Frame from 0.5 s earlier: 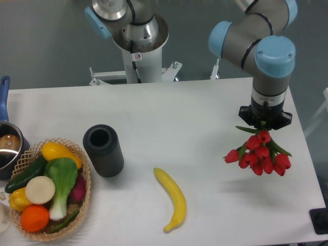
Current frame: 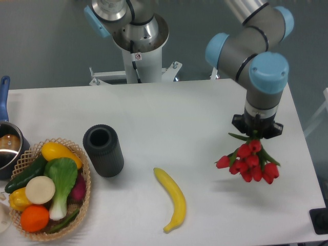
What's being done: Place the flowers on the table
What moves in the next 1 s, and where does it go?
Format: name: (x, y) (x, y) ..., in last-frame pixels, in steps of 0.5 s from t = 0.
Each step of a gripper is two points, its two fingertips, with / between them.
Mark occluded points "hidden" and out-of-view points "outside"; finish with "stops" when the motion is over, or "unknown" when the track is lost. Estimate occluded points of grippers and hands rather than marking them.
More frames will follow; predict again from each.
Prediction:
red tulip bouquet: (250, 159) (228, 168) (219, 174)
black robot gripper: (253, 135)/(259, 136) (235, 143)/(244, 146) (224, 143)/(256, 151)

